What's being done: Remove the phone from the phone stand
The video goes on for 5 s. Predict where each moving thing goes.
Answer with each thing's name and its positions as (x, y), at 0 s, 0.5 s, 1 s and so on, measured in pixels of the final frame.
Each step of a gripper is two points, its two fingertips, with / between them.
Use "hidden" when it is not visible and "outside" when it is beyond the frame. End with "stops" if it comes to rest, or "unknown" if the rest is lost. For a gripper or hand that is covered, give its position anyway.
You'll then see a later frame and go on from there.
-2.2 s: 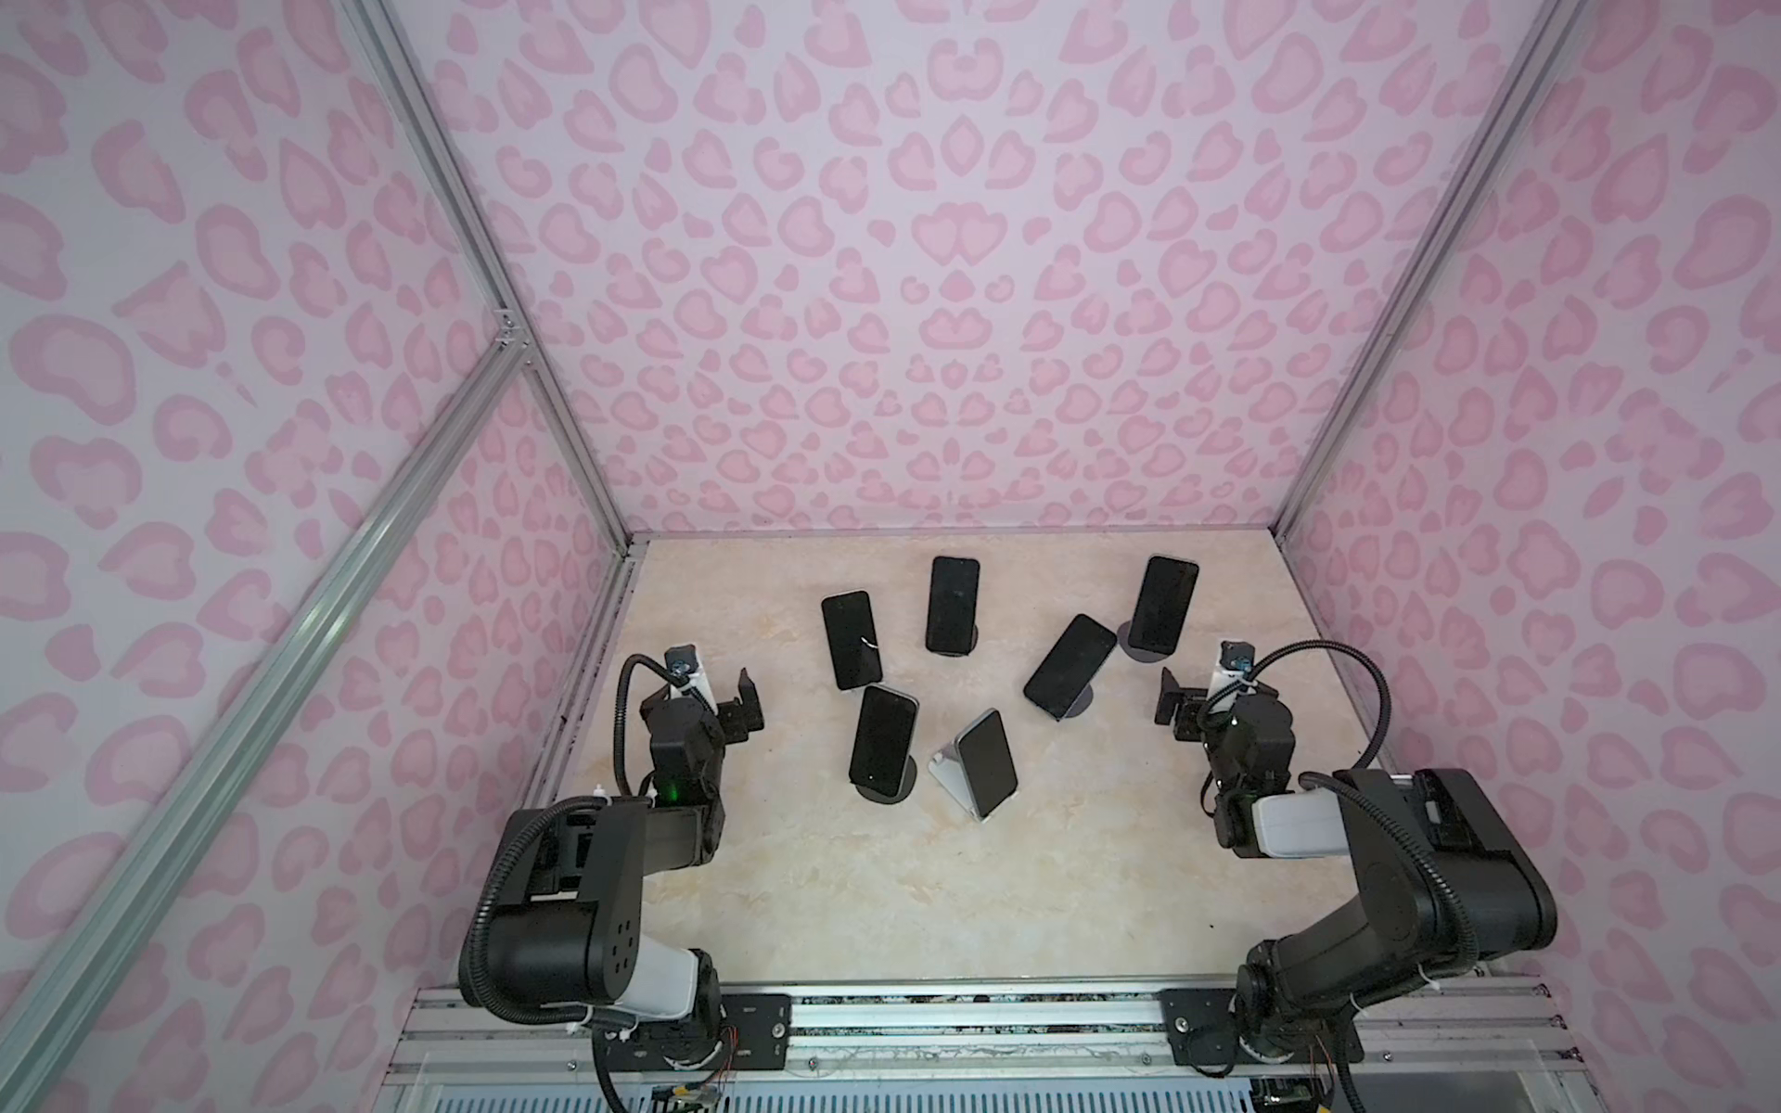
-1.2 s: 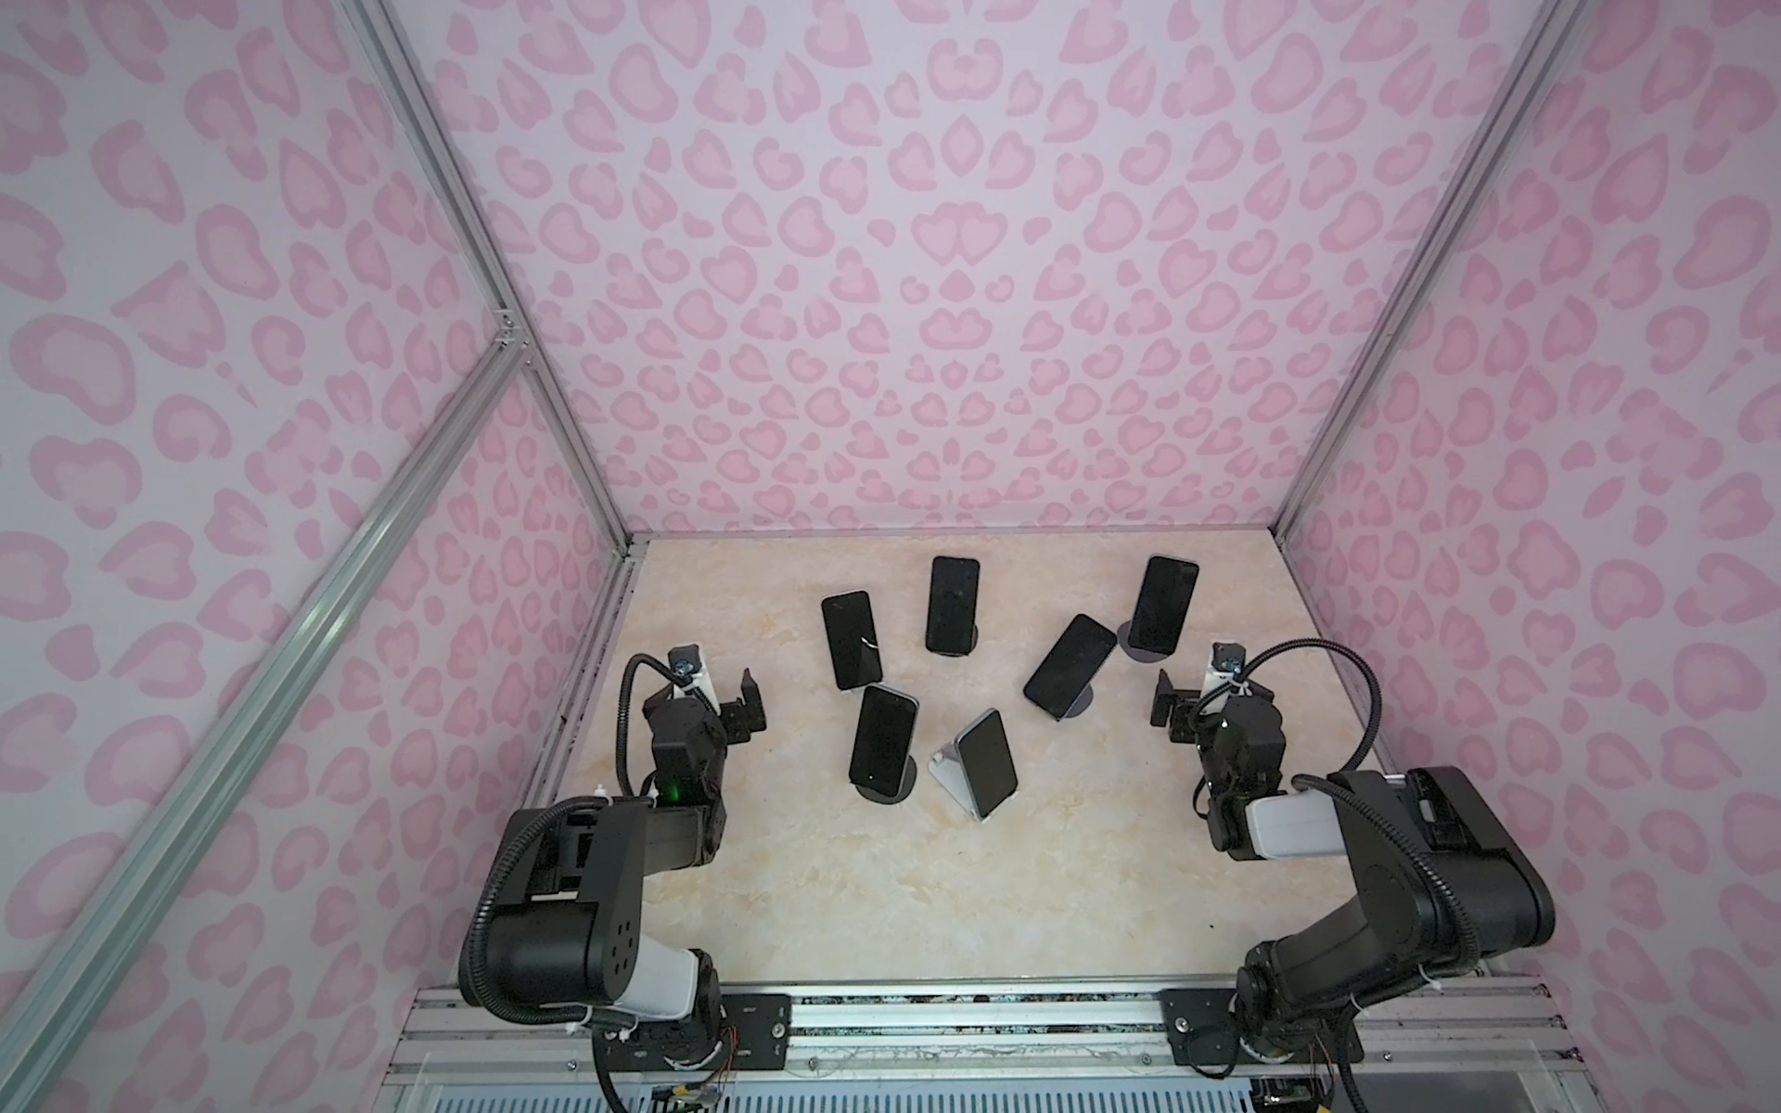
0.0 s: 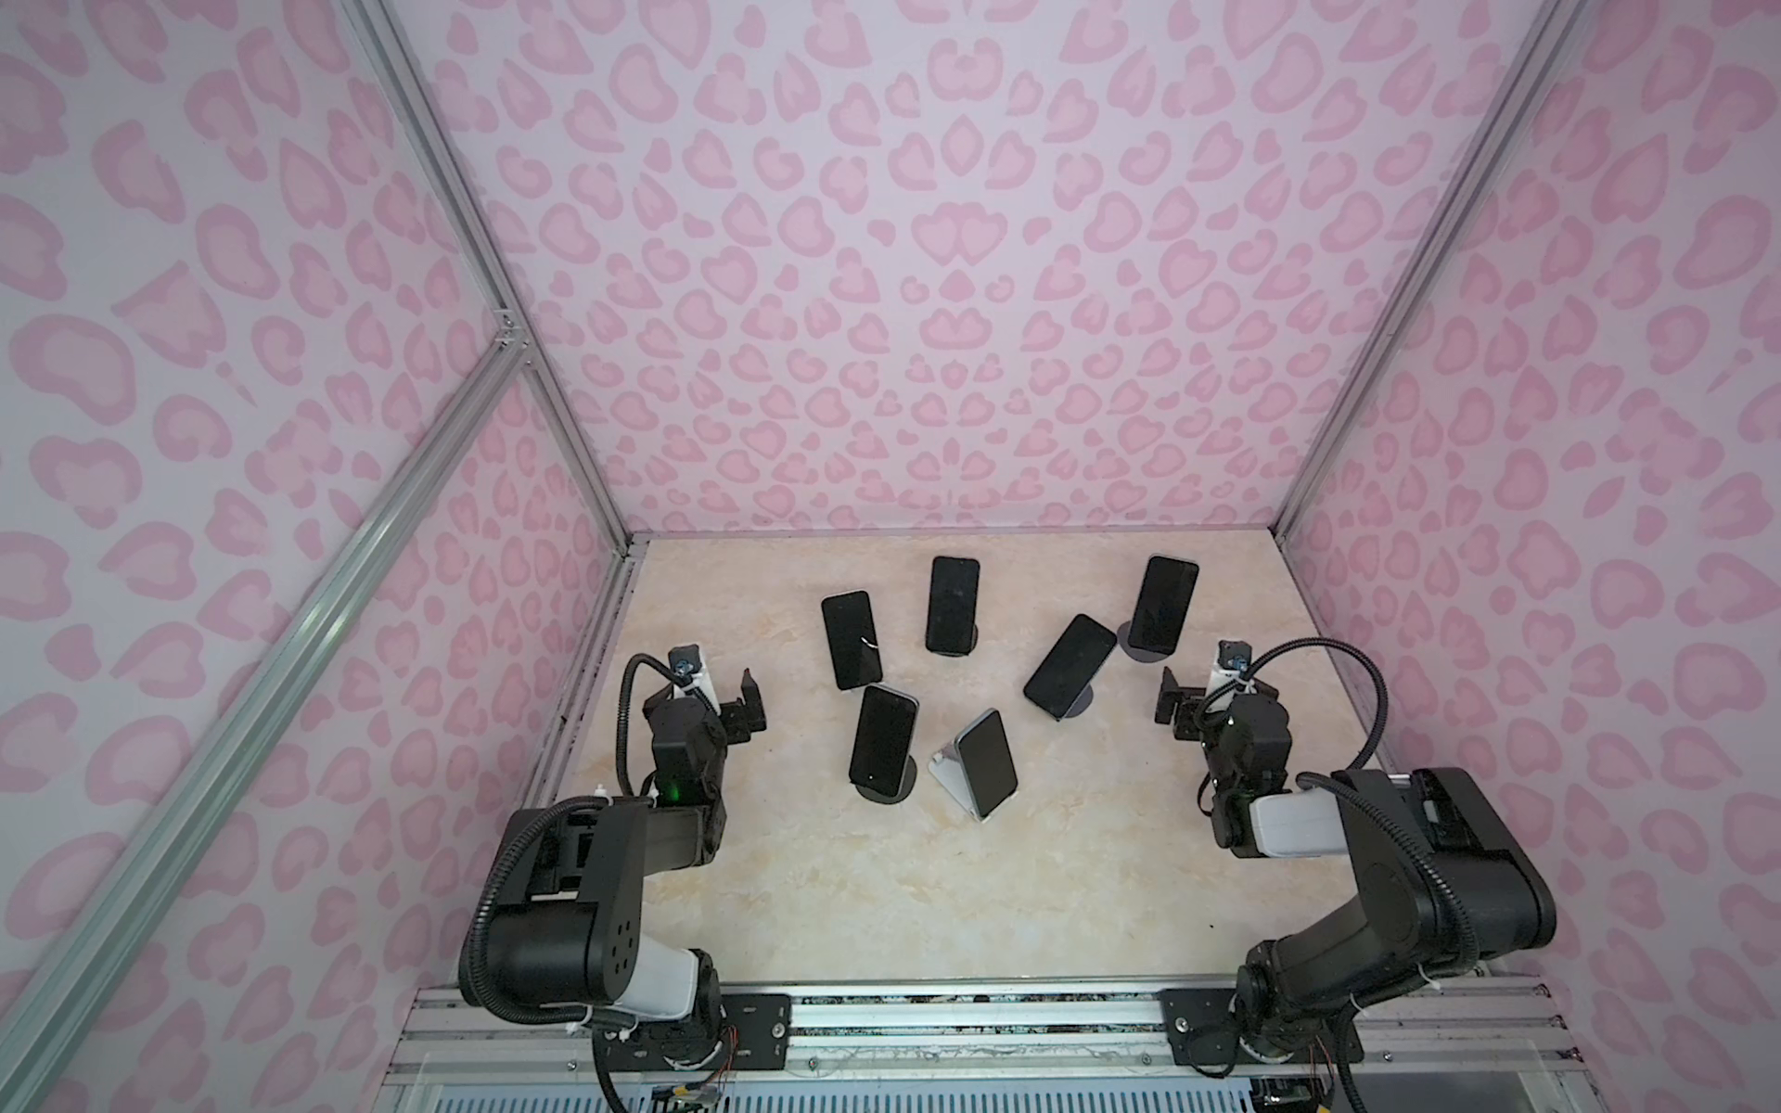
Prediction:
robot's left gripper: (679, 683)/(749, 674) (631, 612)/(709, 592) (662, 704)/(714, 663) (729, 757)/(768, 717) (746, 765)/(783, 725) (751, 773)/(789, 734) stops
robot's right gripper: (1168, 671)/(1241, 675) (1197, 589)/(1276, 602) (1164, 656)/(1188, 666) (1111, 765)/(1113, 766) (1073, 775)/(1074, 776) (1035, 786)/(1037, 788) (1021, 782)/(1023, 784) (1018, 783)/(1019, 785) (1016, 788)/(1018, 789) (1011, 789)/(1013, 790) (1000, 795)/(1001, 797)

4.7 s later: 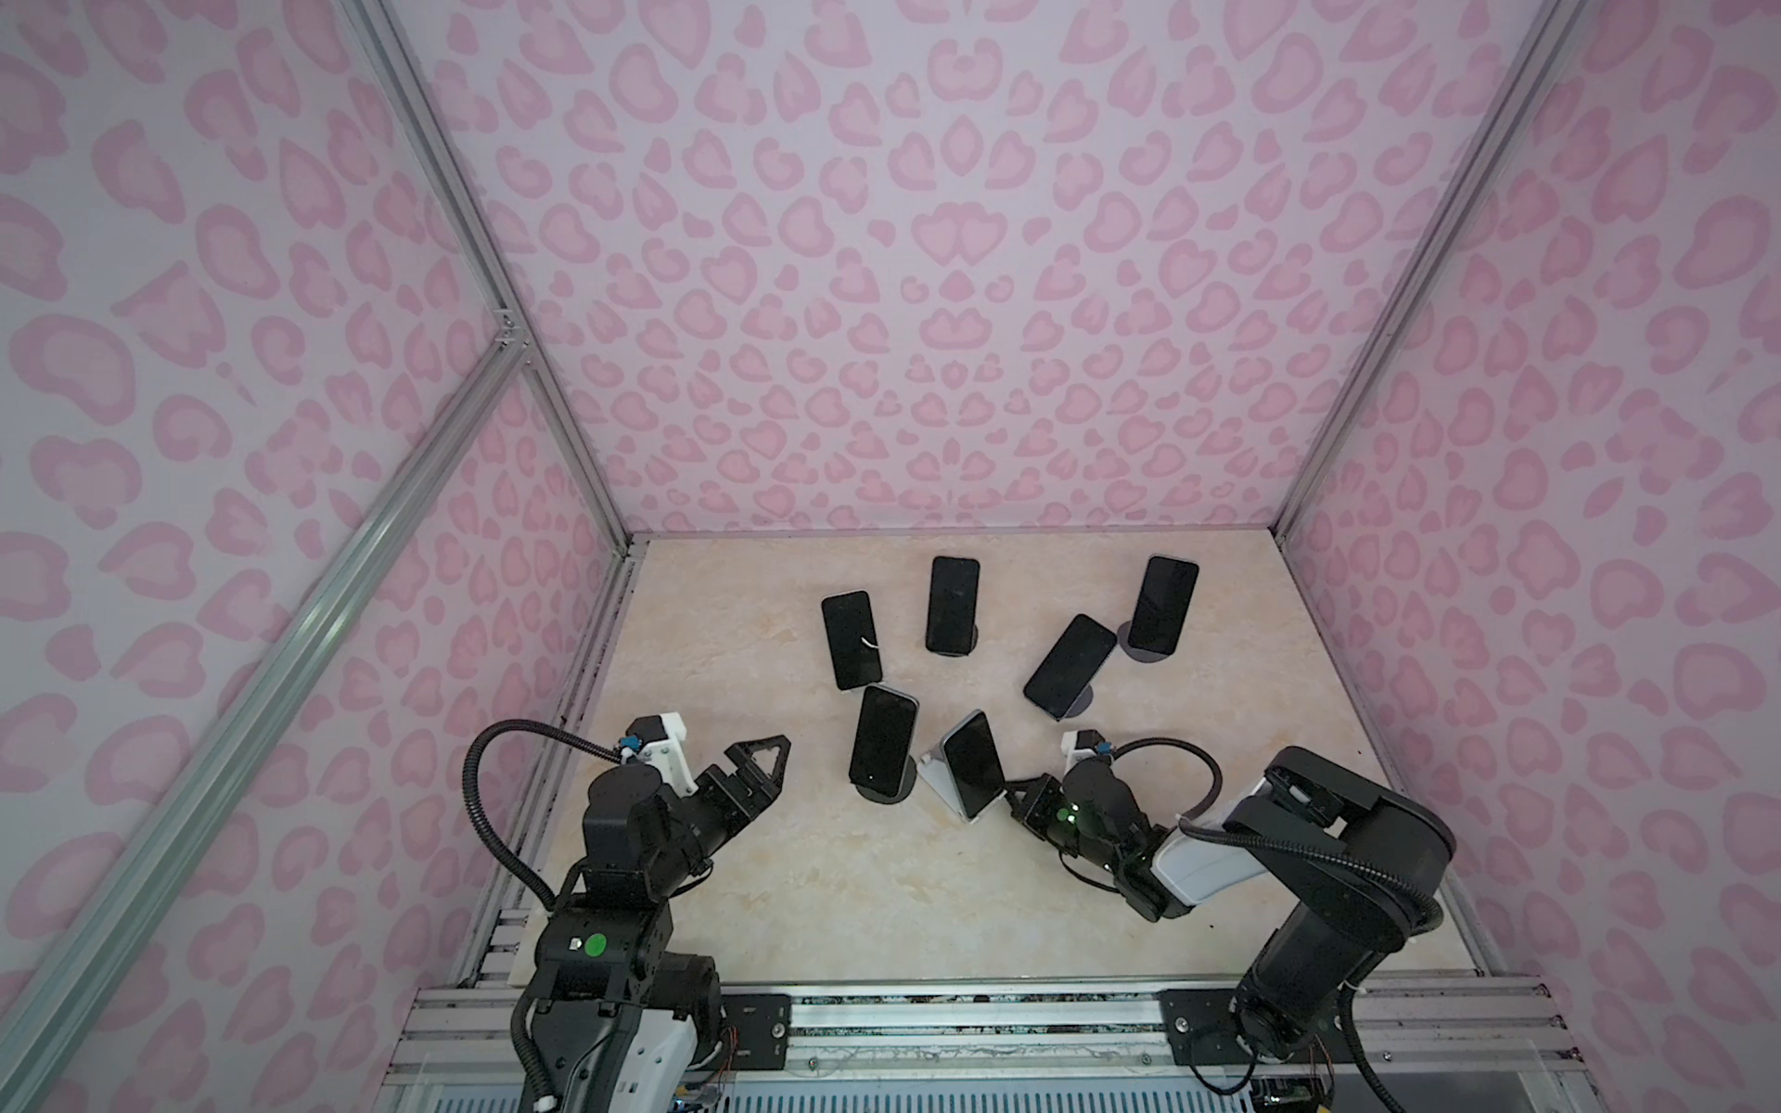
robot's right gripper: (1004, 790)/(1006, 791) (998, 797)/(999, 799) (987, 810)/(989, 811) (1004, 817)/(1017, 823) (962, 748)/(1030, 723) (928, 750)/(990, 711) (918, 742)/(982, 709) stops

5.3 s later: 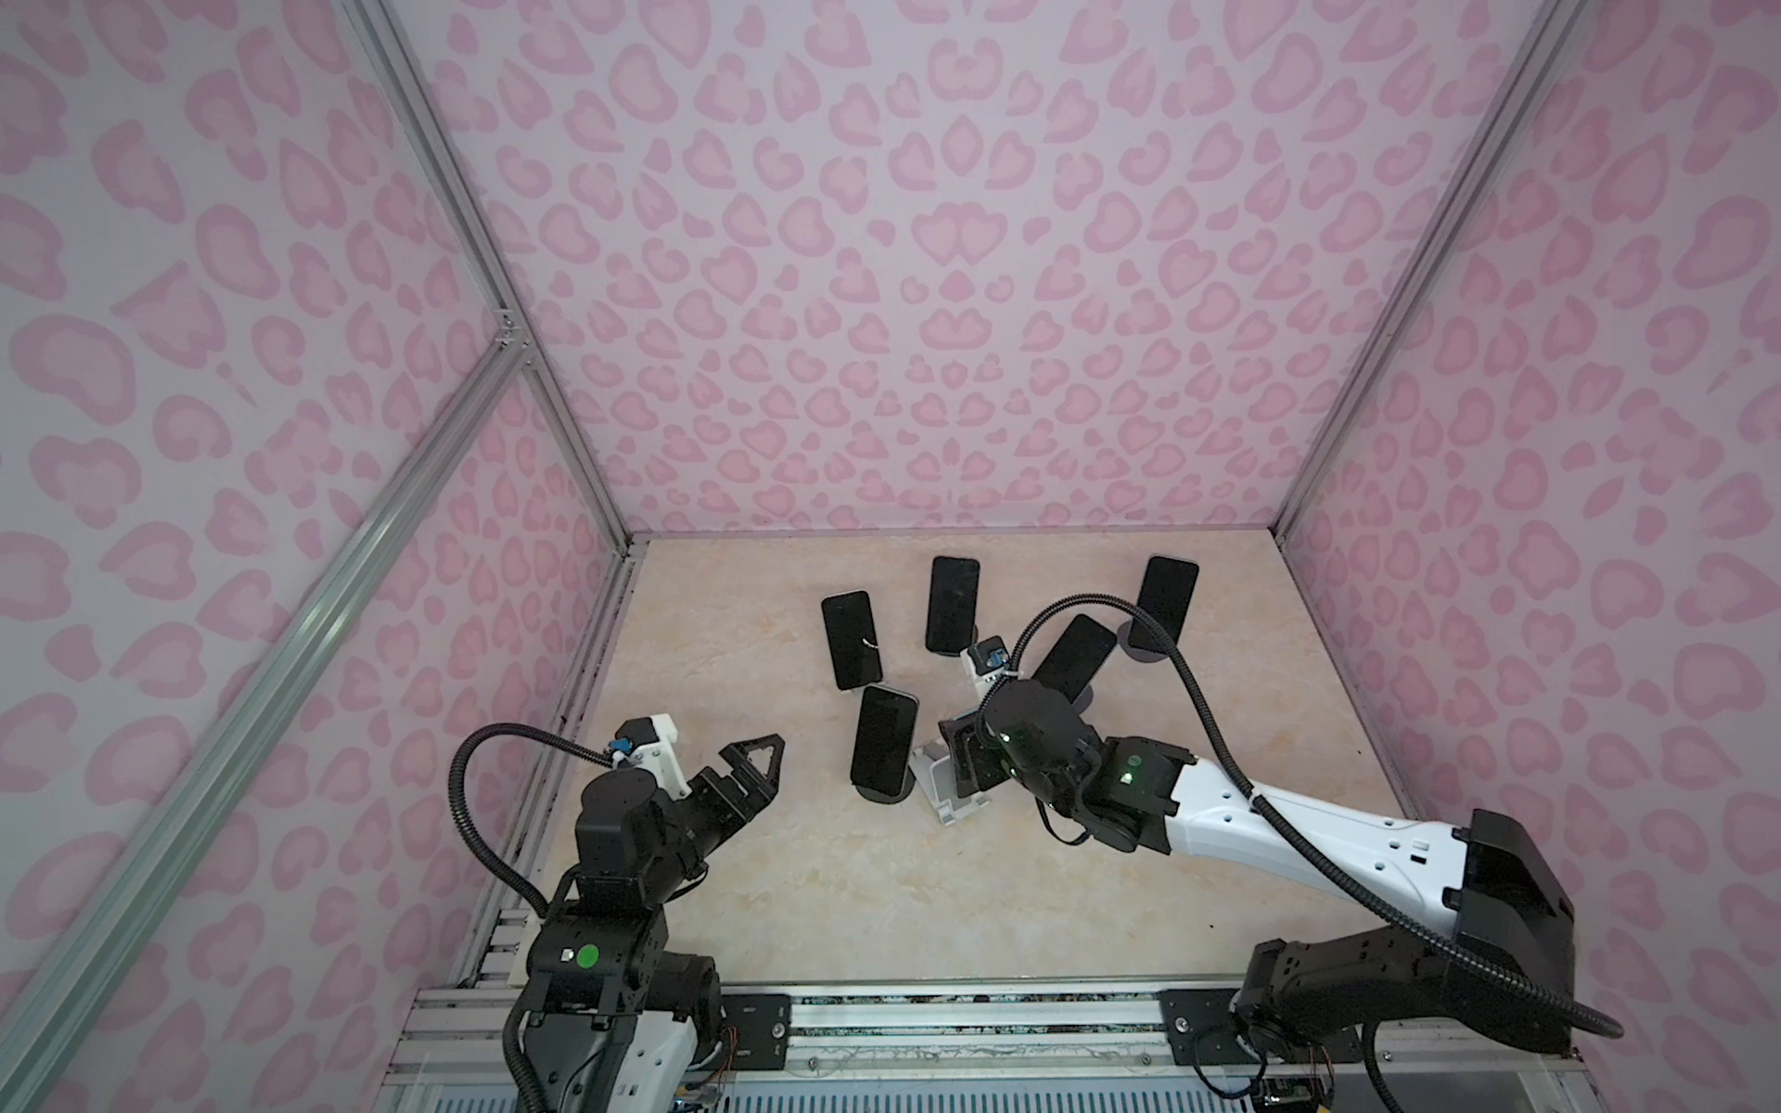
black smartphone: (977, 748) (1058, 762) (1119, 807) (1120, 829) (1105, 849) stops
robot's left gripper: (735, 779)/(780, 740) (754, 761)/(794, 724) (790, 745)/(826, 717) (788, 746)/(824, 720) (775, 762)/(811, 741) (758, 775)/(796, 756) (739, 777)/(782, 751) (758, 761)/(804, 718) (728, 731)/(782, 689) (748, 764)/(801, 727) (756, 764)/(809, 728)
robot's right gripper: (943, 725)/(993, 702) (1023, 734)/(1078, 716) (1090, 770)/(1148, 763) (1091, 788)/(1148, 783) (1074, 800)/(1129, 799) (1059, 805)/(1111, 804) (1057, 817)/(1108, 816) (1049, 806)/(1113, 806) (1016, 727)/(1082, 722) (986, 769)/(1048, 731) (955, 783)/(1019, 740)

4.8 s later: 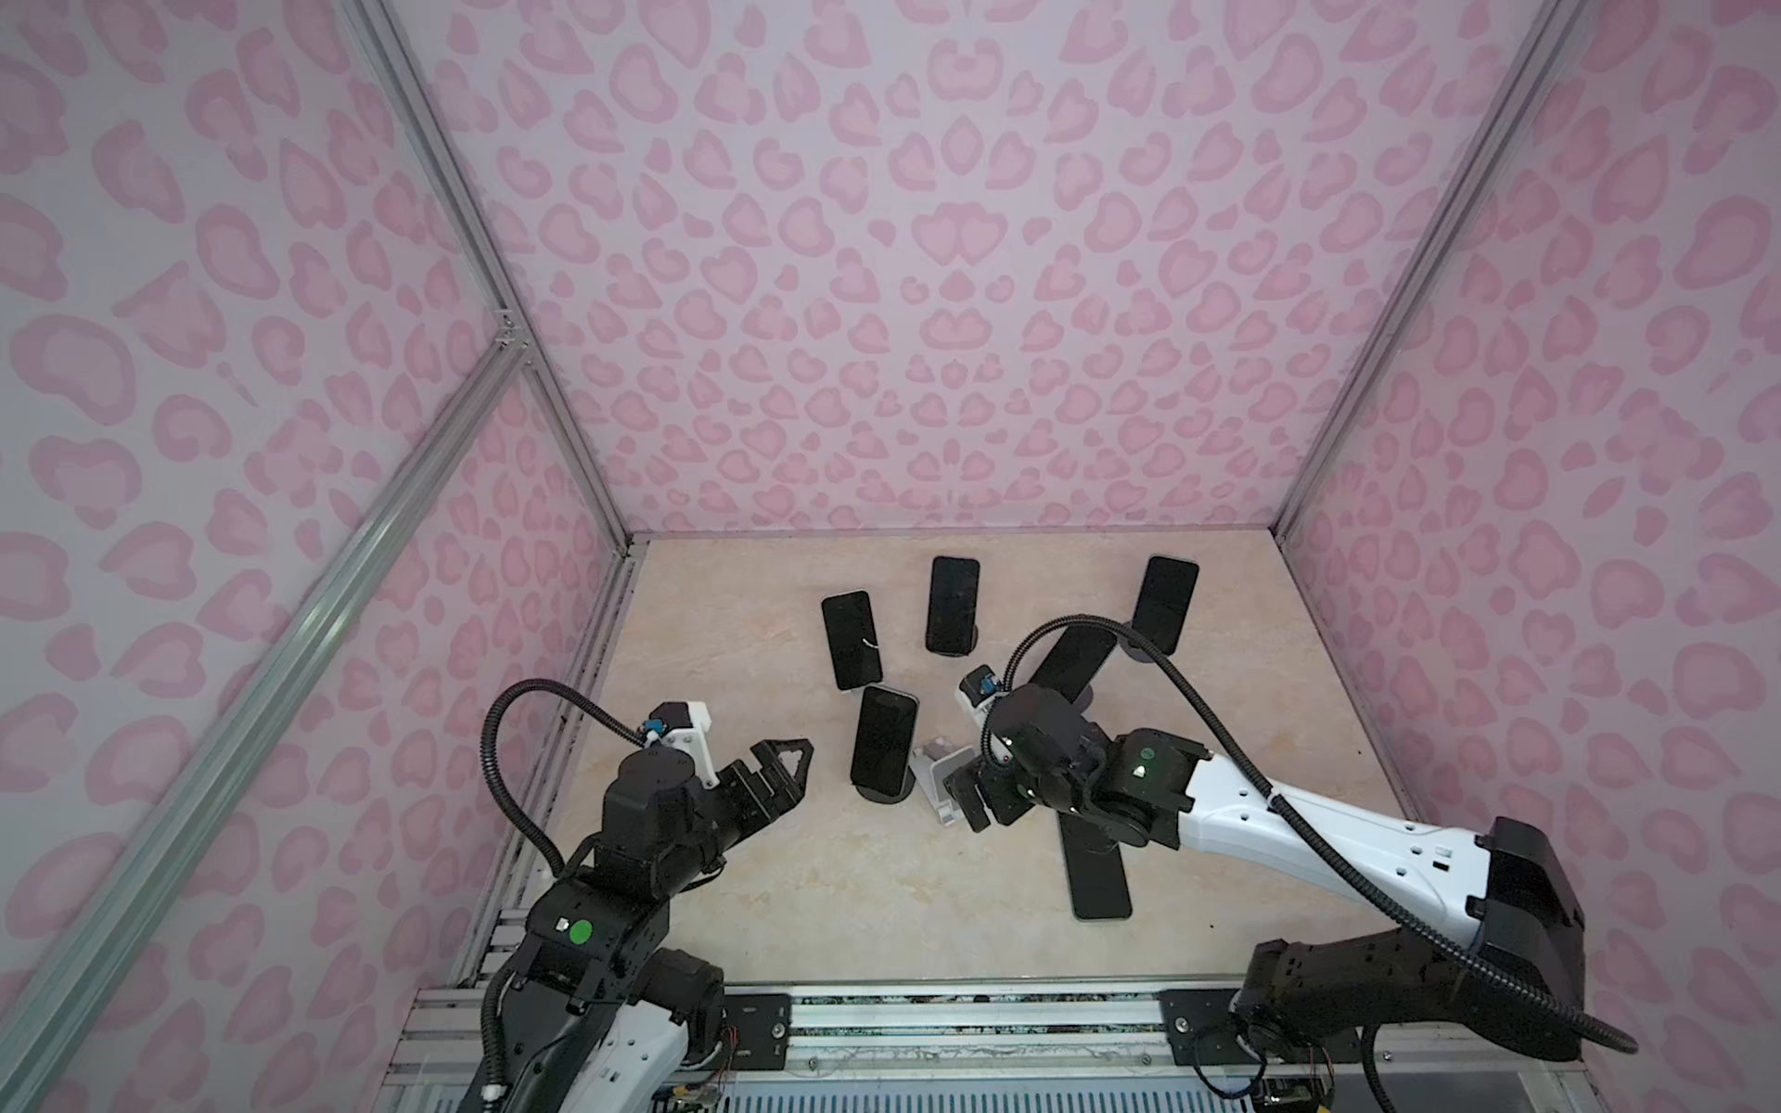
white phone stand: (952, 779) (952, 779) (952, 779) (952, 779) (952, 779) (952, 779) (968, 765) (1029, 712) hidden hidden hidden
robot's left gripper: (757, 778)/(809, 744) (753, 728)/(808, 693) (739, 731)/(797, 697) (712, 747)/(769, 706) (714, 741)/(771, 699) (713, 733)/(770, 691) (710, 728)/(770, 689) (693, 714)/(760, 678) (661, 713)/(733, 678) (700, 724)/(768, 688) (726, 727)/(789, 692)
robot's right gripper: (950, 781)/(1012, 737) (927, 769)/(989, 725) (932, 775)/(992, 730) (927, 783)/(987, 744) (930, 776)/(980, 748) (934, 774)/(972, 755) (958, 764)/(1000, 745) (1016, 715)/(1063, 703) (1107, 674)/(1159, 671) (1195, 648)/(1250, 660) (1280, 644)/(1331, 670)

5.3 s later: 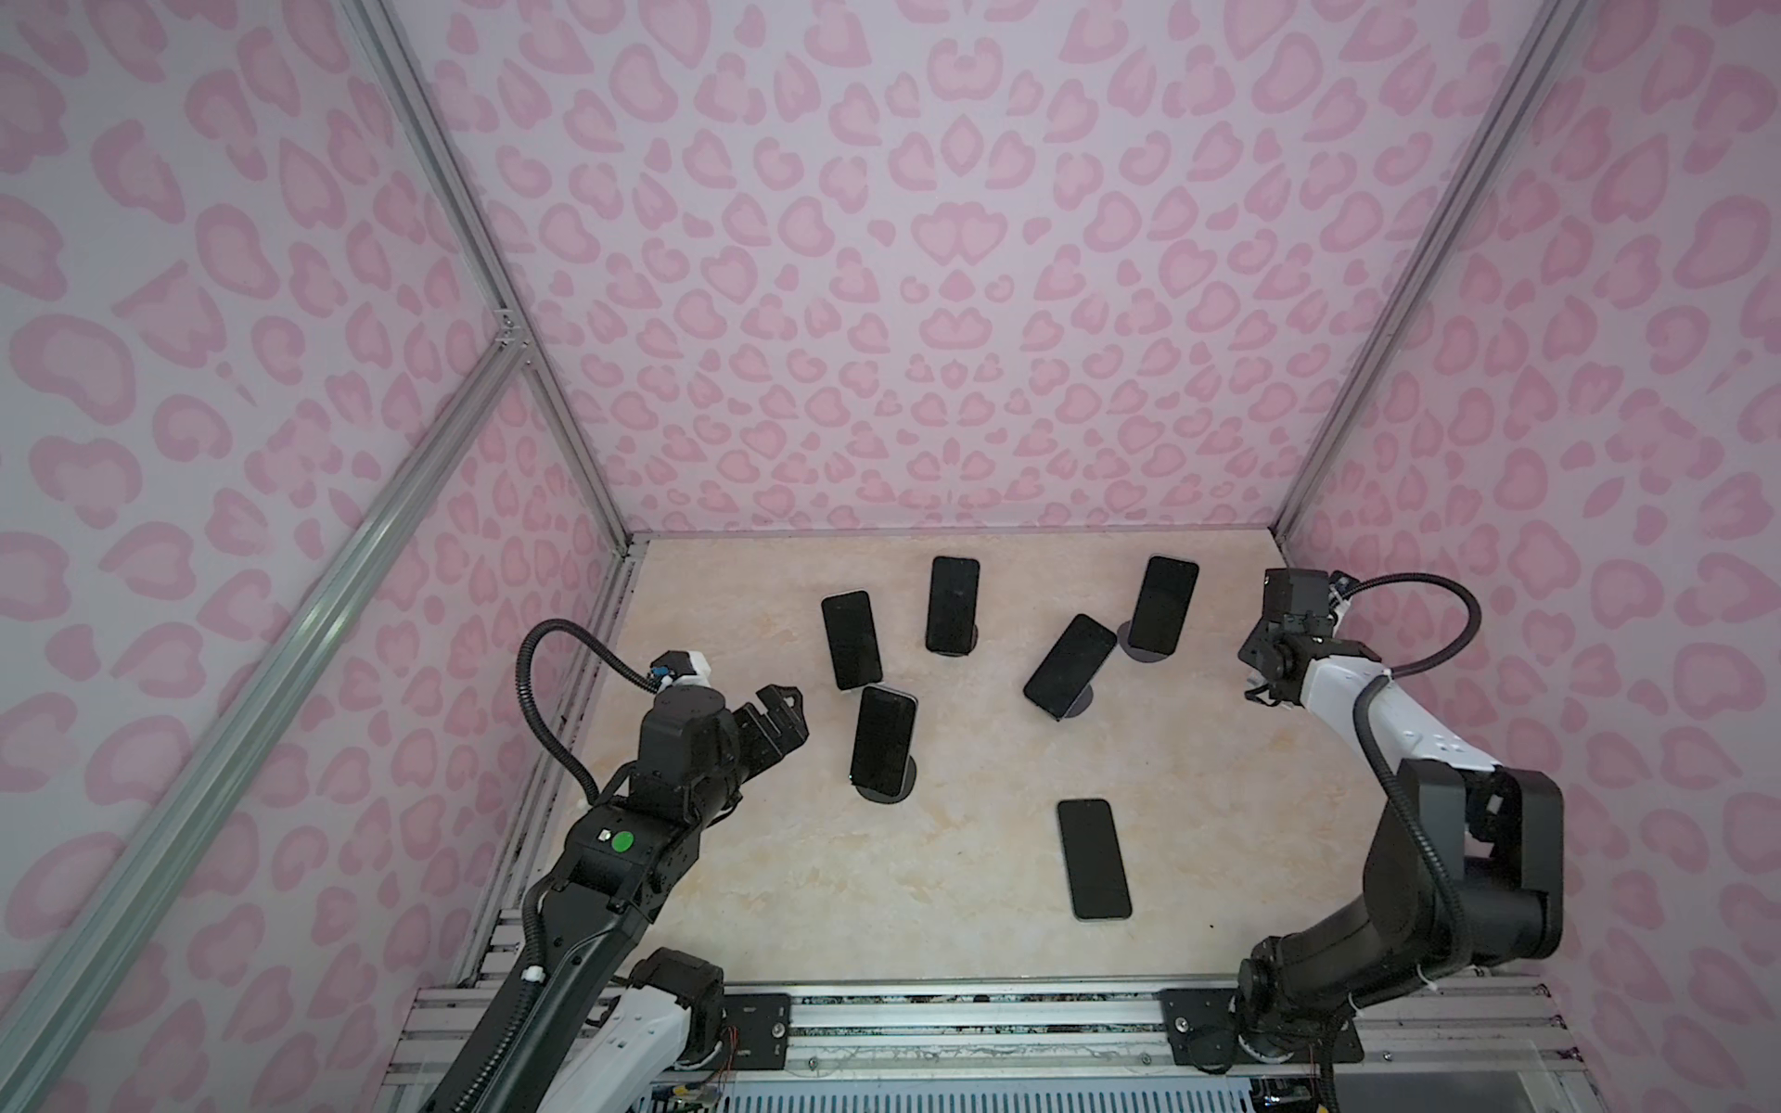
robot's left gripper: (738, 730)/(798, 693) (744, 732)/(802, 694) (749, 724)/(810, 691) (763, 749)/(827, 722) (781, 797)/(813, 778) (805, 807)/(814, 802) (823, 788)/(825, 787) (838, 778)/(840, 777) (847, 786)/(849, 785) stops
robot's right gripper: (1273, 644)/(1318, 669) (1243, 659)/(1291, 688) (1254, 624)/(1320, 663) (1226, 635)/(1299, 669) (1226, 668)/(1296, 700) (1208, 670)/(1274, 700) (1203, 666)/(1265, 698) stops

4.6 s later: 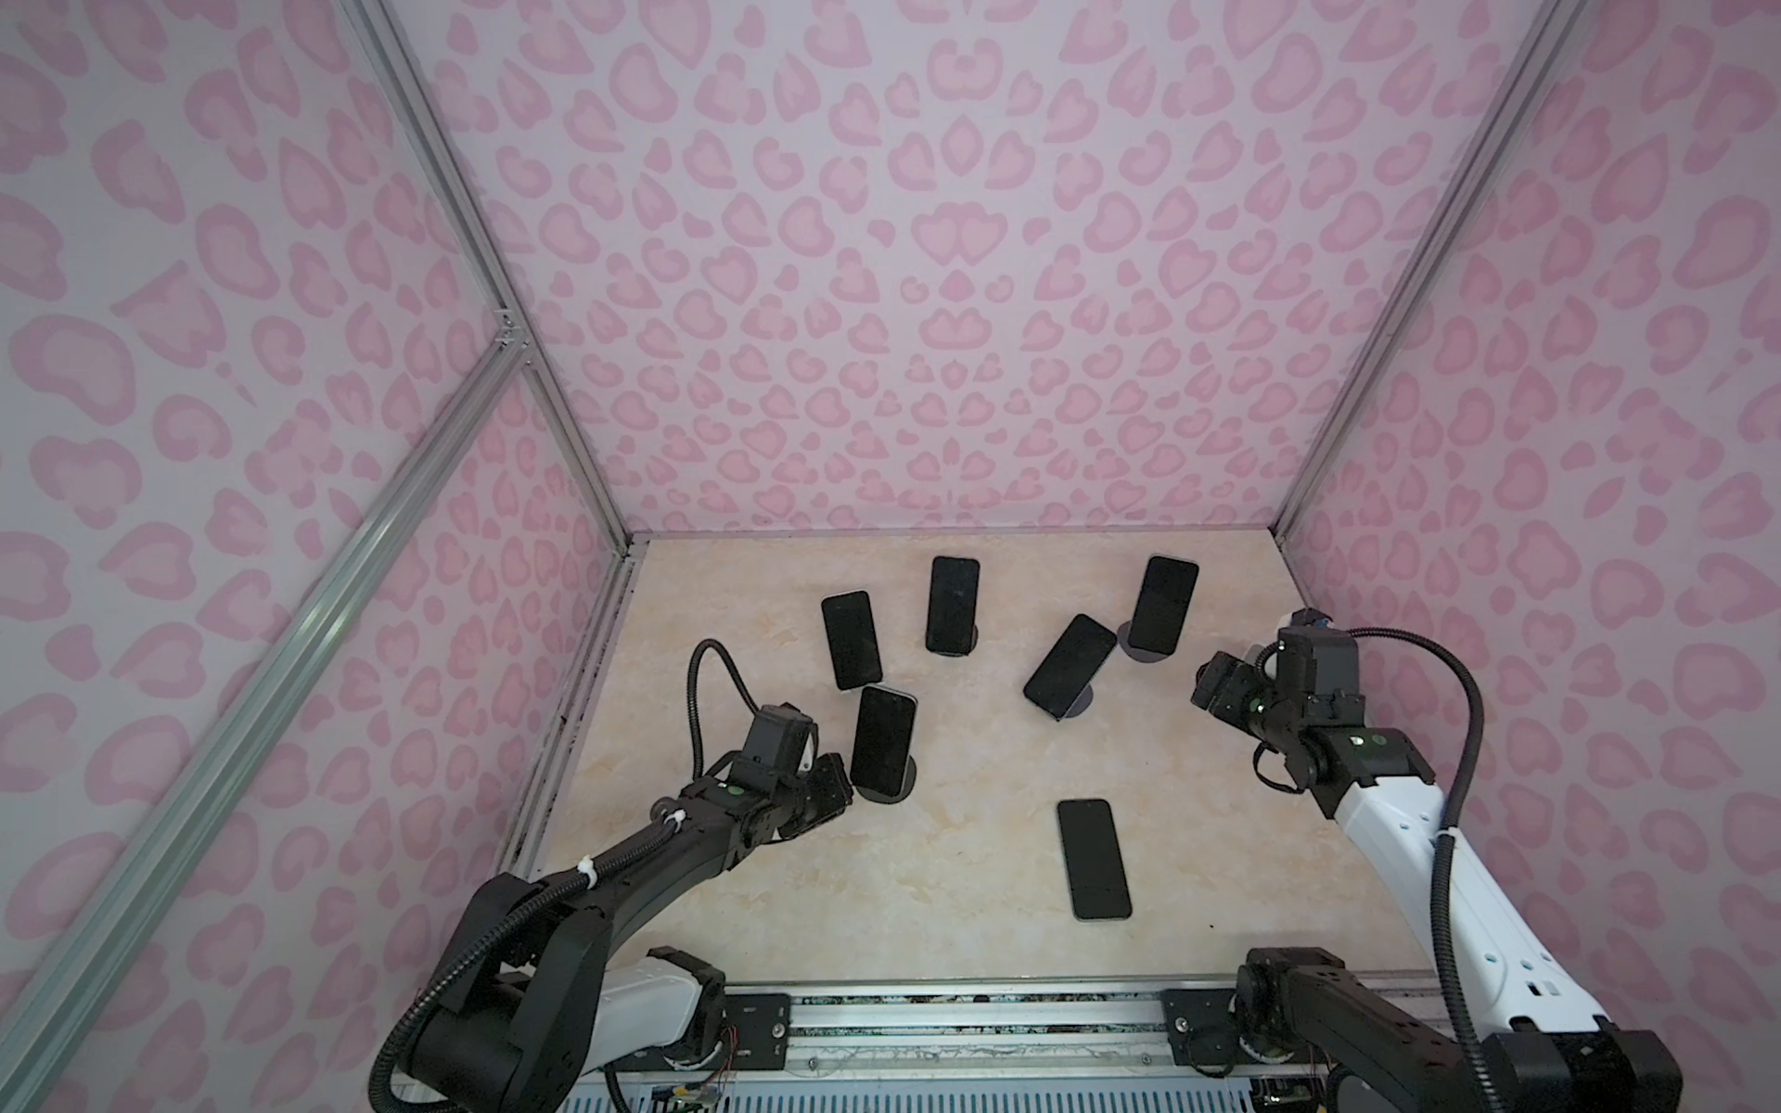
robot's left gripper: (850, 792)/(852, 791) (855, 795)/(857, 794) (857, 794)/(859, 793) (806, 785)/(828, 776) (818, 687)/(897, 678) (844, 688)/(923, 683) (847, 698)/(920, 695) stops

